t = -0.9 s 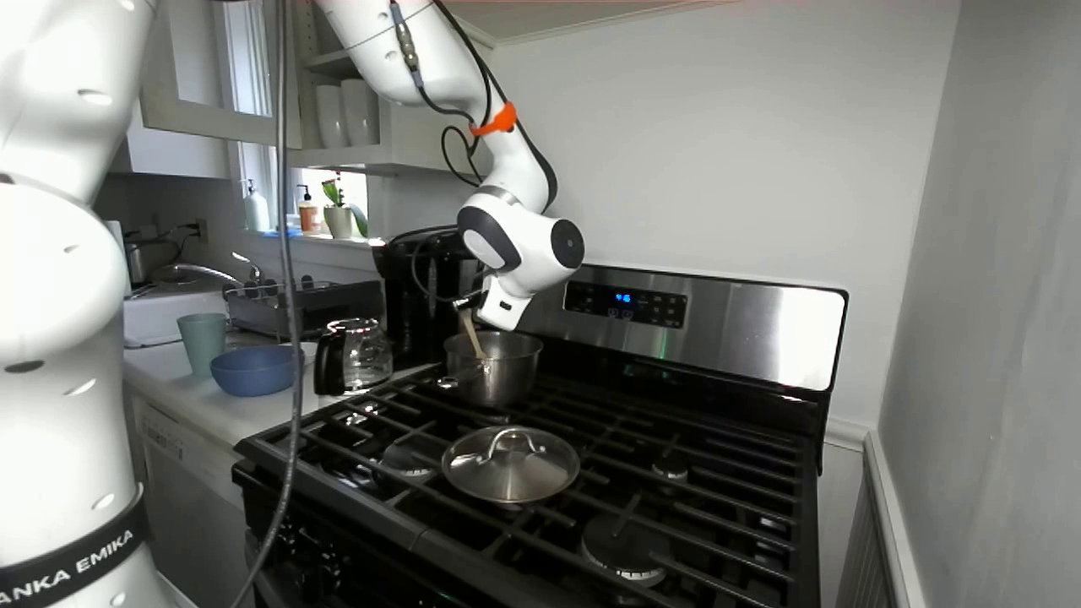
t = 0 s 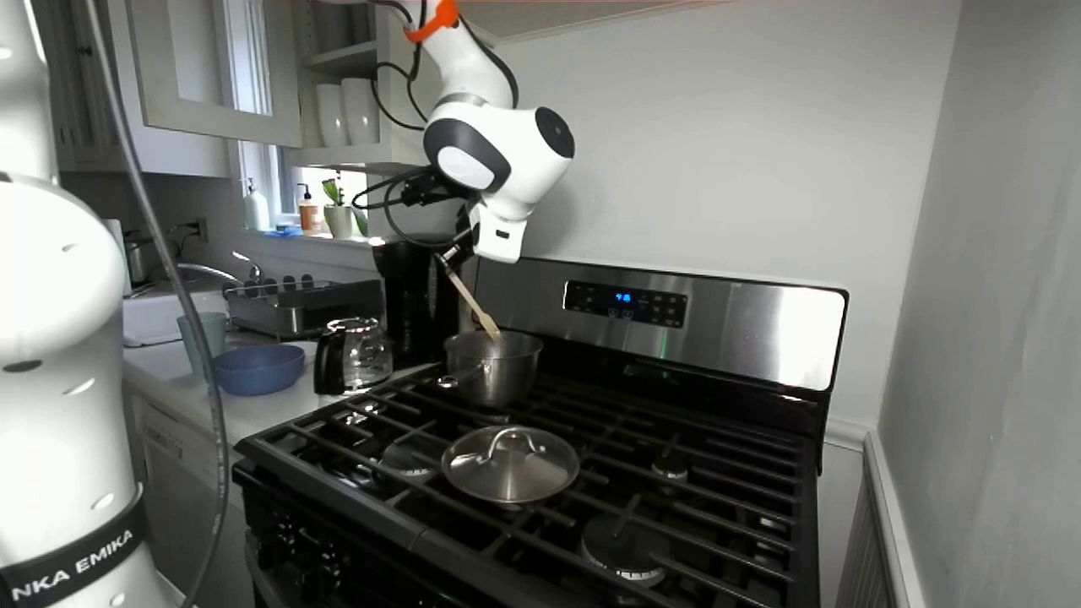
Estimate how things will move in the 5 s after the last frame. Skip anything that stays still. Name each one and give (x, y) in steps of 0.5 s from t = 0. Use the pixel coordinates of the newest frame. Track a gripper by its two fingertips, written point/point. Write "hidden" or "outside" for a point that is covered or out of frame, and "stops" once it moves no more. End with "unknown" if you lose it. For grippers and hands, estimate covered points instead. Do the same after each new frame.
wooden spatula: (473, 304) (441, 295) (410, 285) (397, 280) (345, 258) (254, 241) (229, 273) (238, 290) (248, 308) (260, 327) (275, 347)
gripper: (442, 277)/(449, 273) (410, 266)/(415, 261) (360, 277)/(362, 270) (355, 276)/(356, 269) (304, 255)/(303, 250) (218, 241)/(213, 236) (190, 283)/(182, 280) (210, 322)/(202, 320) (212, 322)/(203, 320) (244, 345)/(235, 344) (260, 367)/(252, 366)

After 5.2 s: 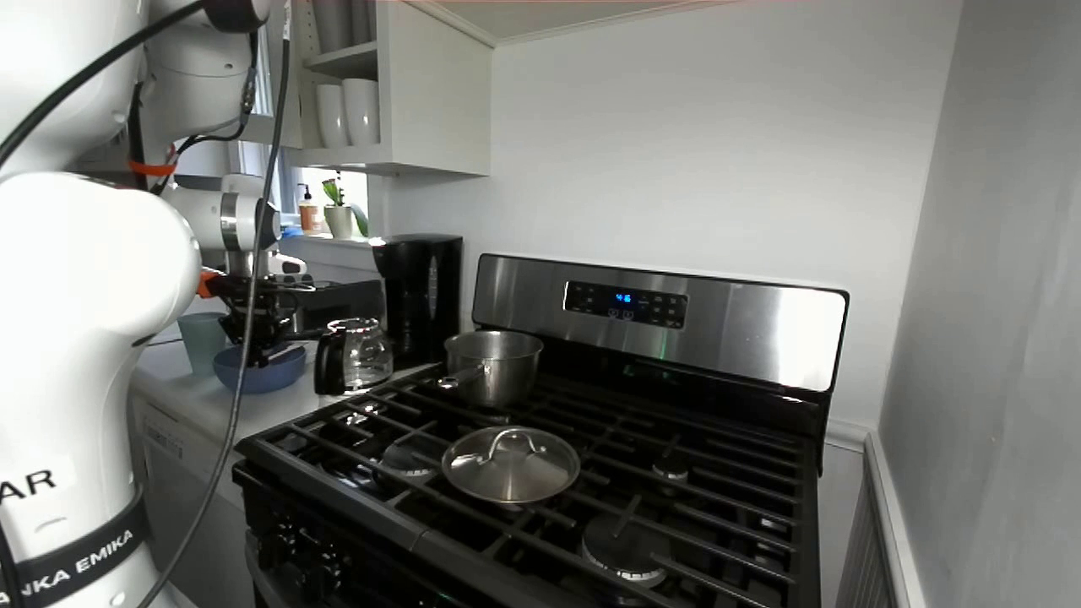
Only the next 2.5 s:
gripper: (263, 365)/(254, 364) (264, 363)/(255, 362) (268, 362)/(260, 361) (274, 364)/(261, 363) (282, 356)/(248, 352) (253, 328)/(213, 325)

